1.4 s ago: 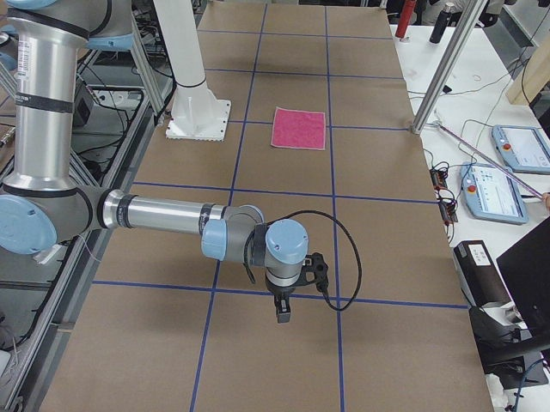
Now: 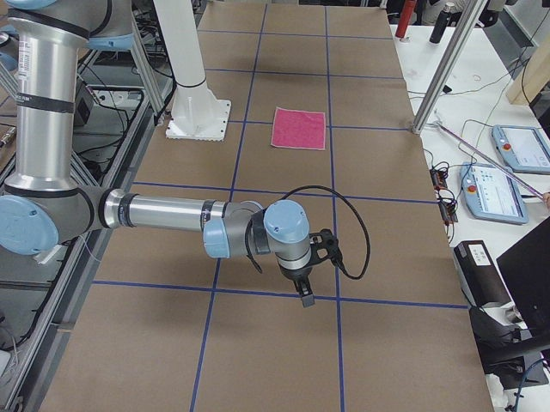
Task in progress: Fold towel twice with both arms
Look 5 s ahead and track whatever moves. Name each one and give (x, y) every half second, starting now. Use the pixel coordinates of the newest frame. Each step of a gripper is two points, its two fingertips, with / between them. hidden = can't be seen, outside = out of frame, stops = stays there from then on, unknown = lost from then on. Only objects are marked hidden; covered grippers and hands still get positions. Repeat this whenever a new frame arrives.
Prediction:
robot's left gripper: outside outside (325, 4)/(319, 10) (311, 45)/(311, 48) (299, 74)/(301, 75) (298, 74)/(301, 76) (295, 77)/(298, 79) (281, 92)/(285, 93) (278, 101)/(283, 102) (279, 107)/(284, 108) (280, 108)/(283, 109)
robot's right gripper: (299, 262)/(310, 292) (311, 224)/(318, 253) (314, 196)/(315, 221) (307, 159)/(300, 182) (298, 136)/(289, 157) (298, 136)/(289, 156) (296, 135)/(286, 154) (293, 127)/(282, 144) (291, 123)/(278, 140) stops

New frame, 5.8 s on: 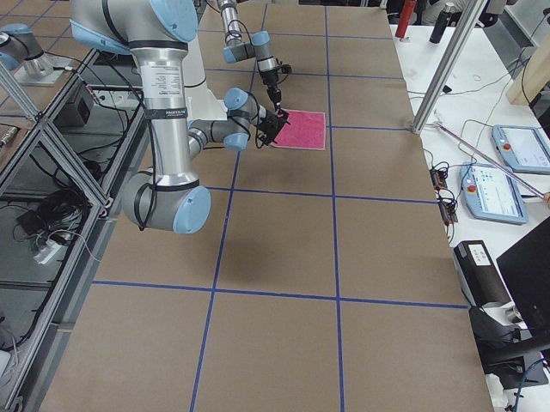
robot's left gripper: (277, 111)/(278, 111) (278, 111)/(278, 111) (278, 110)/(278, 110) (278, 110)/(278, 110) (279, 110)/(279, 110) (279, 110)/(279, 110) (278, 105)/(279, 105) (274, 95)/(274, 95) (275, 98)/(275, 98) (285, 103)/(285, 103) (293, 104)/(293, 104)
robot's right gripper: (288, 125)/(276, 142) (287, 126)/(275, 143) (280, 137)/(271, 149) (279, 136)/(271, 146) (278, 137)/(272, 144) (276, 140)/(276, 140) (275, 134)/(275, 134) (268, 124)/(268, 125) (276, 128)/(276, 128) (292, 132)/(292, 133) (295, 133)/(295, 133)

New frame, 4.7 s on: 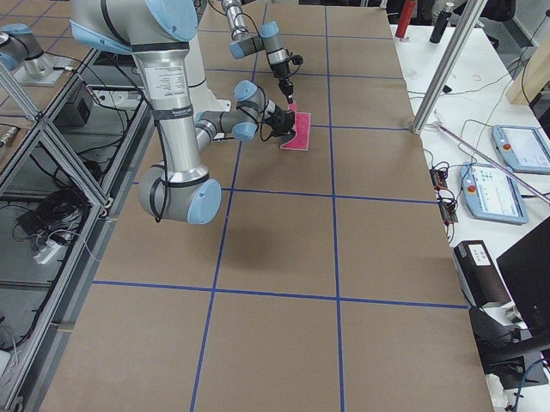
robot's left gripper: (290, 104)/(290, 104) (294, 104)/(294, 104) (295, 104)/(295, 104) (298, 109)/(298, 109) (301, 109)/(301, 109) (303, 107)/(307, 108) (303, 103)/(309, 106) (298, 103)/(303, 106) (292, 106)/(297, 110) (288, 110)/(293, 113) (287, 111)/(291, 115)
robot's right gripper: (294, 133)/(294, 133) (296, 133)/(296, 133) (300, 136)/(300, 136) (301, 137)/(301, 137) (302, 137)/(302, 137) (309, 135)/(304, 142) (317, 128)/(305, 145) (319, 133)/(311, 150) (322, 142)/(320, 159) stops

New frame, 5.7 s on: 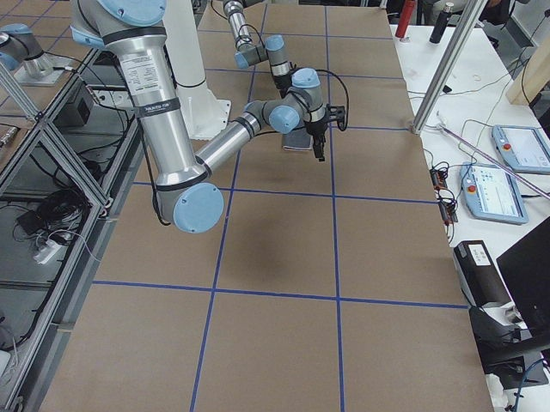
pink and grey towel: (298, 131) (298, 131) (298, 131) (298, 130) (296, 119) (296, 118) (296, 118) (296, 119) stops
robot's left gripper: (289, 113)/(292, 115) (288, 111)/(291, 113) (289, 112)/(290, 113) (290, 112)/(290, 112) (292, 99)/(292, 99) (295, 93)/(295, 93) (292, 102)/(292, 102) (292, 112)/(292, 112) (292, 119)/(292, 119) stops

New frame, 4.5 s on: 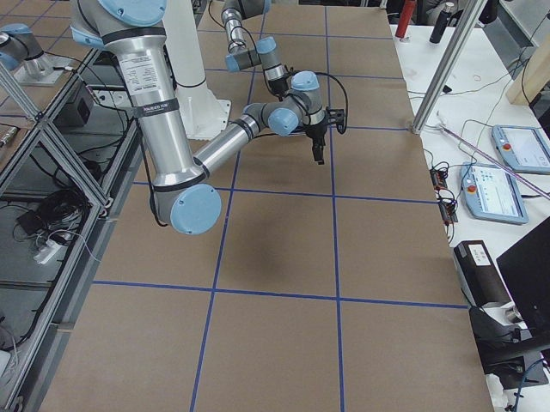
robot's left gripper: (289, 121)/(289, 121) (288, 120)/(289, 122) (289, 115)/(291, 119) (296, 100)/(295, 107) (306, 65)/(302, 73) (316, 27)/(309, 34) outside/(308, 4) outside outside outside outside
robot's right gripper: (322, 146)/(321, 163) (322, 146)/(321, 163) (323, 146)/(322, 163) (325, 161)/(326, 179) (318, 202)/(324, 224) (293, 245)/(299, 272) (276, 264)/(279, 293) (273, 269)/(275, 299) stops

